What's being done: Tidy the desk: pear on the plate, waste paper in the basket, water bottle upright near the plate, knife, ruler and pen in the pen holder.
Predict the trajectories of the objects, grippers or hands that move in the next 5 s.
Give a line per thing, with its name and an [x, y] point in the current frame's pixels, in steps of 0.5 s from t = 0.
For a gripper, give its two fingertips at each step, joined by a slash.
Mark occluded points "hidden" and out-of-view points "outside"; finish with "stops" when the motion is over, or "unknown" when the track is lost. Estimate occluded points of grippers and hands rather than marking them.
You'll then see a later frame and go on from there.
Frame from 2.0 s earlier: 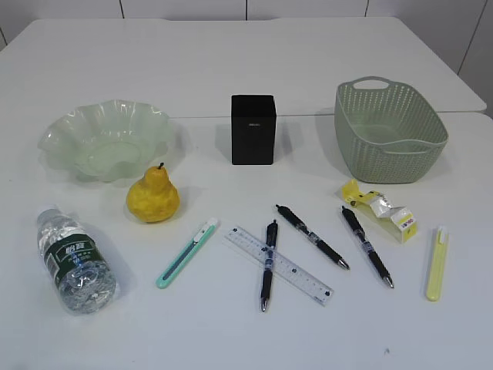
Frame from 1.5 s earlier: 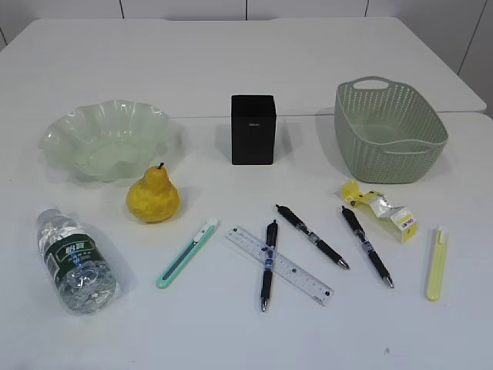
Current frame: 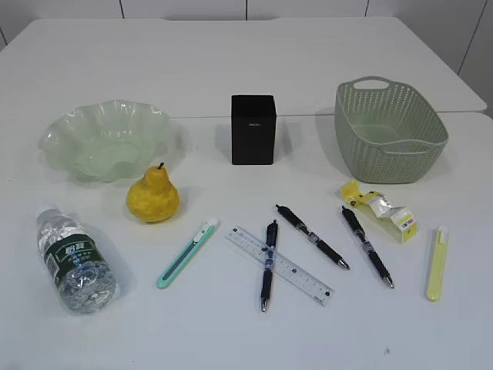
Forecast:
yellow pear: [153, 197] [153, 197] [153, 197] [153, 197] [153, 197] [153, 197] [153, 197] [153, 197] [152, 197] [150, 197] [148, 162]
robot's left gripper: outside outside outside outside outside/[26, 78] [121, 88]/[151, 98] [147, 146]/[176, 161] [151, 167]/[178, 183] [139, 169]/[166, 182] [147, 178]/[165, 186] [145, 164]/[162, 171]

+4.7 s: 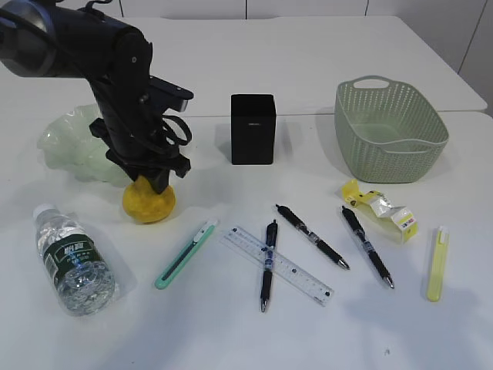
yellow pear: [149, 197] [147, 142] [104, 92] [108, 125] [111, 142] [113, 140] stops
robot's left gripper: [147, 179]/[164, 186] [143, 138]/[160, 145] [97, 71]/[115, 76] [100, 107]/[117, 110] [106, 129]/[124, 132] [97, 125]/[128, 131] [69, 87]/[107, 94] [20, 54]/[59, 59] outside/[14, 175] outside outside
robot's right gripper: outside outside outside outside outside outside outside outside [491, 218]/outside [427, 173]/[456, 164] [409, 201]/[432, 189]

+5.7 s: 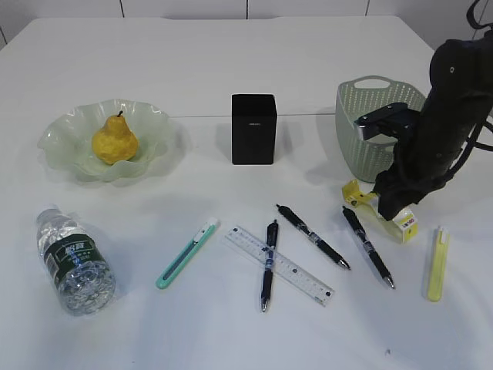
crumpled yellow and white paper: [380, 210] [380, 209] [380, 205] [380, 192] [378, 132] [381, 88] [375, 130] [373, 137] stops
robot's left gripper: outside outside outside outside outside outside outside outside outside outside outside/[43, 217]
robot's right gripper: [392, 214]/[415, 200] [390, 225]/[412, 211] [397, 220]/[407, 214] [405, 215]/[406, 214] [397, 146]/[397, 146] [399, 106]/[400, 106] [385, 117]/[414, 112] [399, 124]/[432, 118] [431, 129]/[470, 124] [482, 174]/outside [482, 173]/outside

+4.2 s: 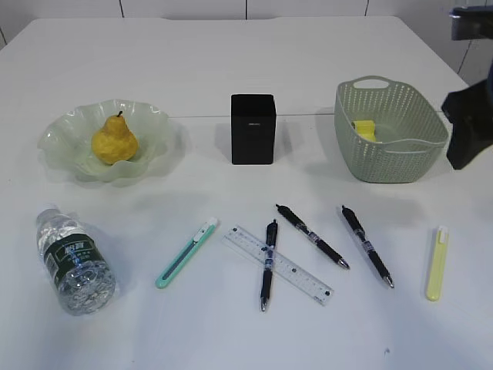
clear water bottle with green label: [75, 261] [75, 261] [75, 261] [75, 261] [74, 262] [71, 263] [70, 264] [68, 261] [42, 245] [16, 228] [16, 242]
robot's left gripper: outside outside/[10, 176] [22, 240]/[66, 220] [42, 249]/[87, 221] [41, 256]/[86, 230] [47, 262]/[90, 238] [54, 260]/[85, 243] [54, 258]/[86, 241] [26, 233]/[61, 224] [10, 211]/[44, 217] [11, 221]/[42, 233]
robot's right gripper: [461, 161]/outside [482, 173]/outside [481, 172]/outside [478, 167]/outside [477, 166]/outside [477, 165]/outside [477, 166]/outside stops

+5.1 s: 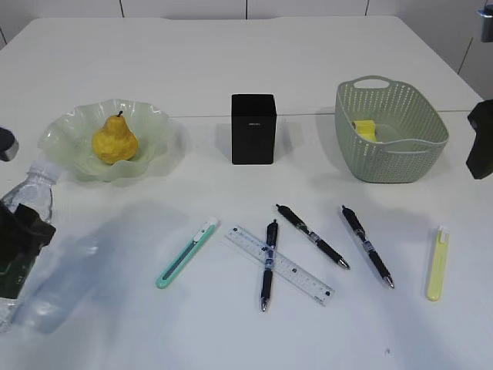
clear water bottle with green label: [17, 247] [42, 183] [62, 170] [83, 158] [123, 166] [150, 174] [153, 172] [155, 171] [153, 173] [149, 175] [145, 174]
robot's left gripper: [18, 222]/[49, 234] [42, 156]/[74, 166] [58, 107]/[89, 120] [82, 134]/[110, 147] [127, 144]/[150, 157] [155, 159]/[175, 172] [155, 162]/[175, 173] [154, 158]/[176, 170] [154, 158]/[177, 172] [152, 174]/[176, 188] [146, 157]/[172, 172]

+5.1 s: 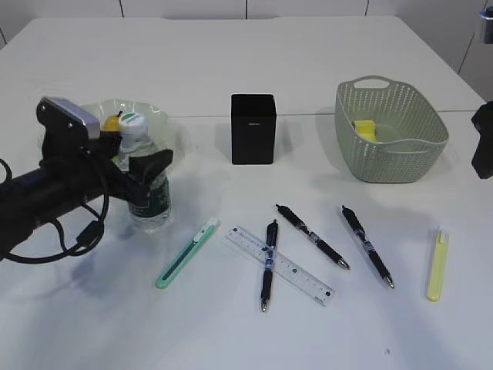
robot's left gripper: [143, 141]/[170, 157] [133, 94]/[163, 112] [79, 59]/[114, 69] [38, 103]/[75, 103] [4, 167]/[45, 167] outside outside outside outside outside outside
robot's right gripper: [486, 168]/outside [486, 168]/outside [488, 168]/outside [488, 168]/outside [487, 167]/outside [486, 167]/outside [484, 173]/outside [458, 179]/outside [436, 191]/[477, 176] [428, 195]/[468, 178] [409, 198]/[447, 181]

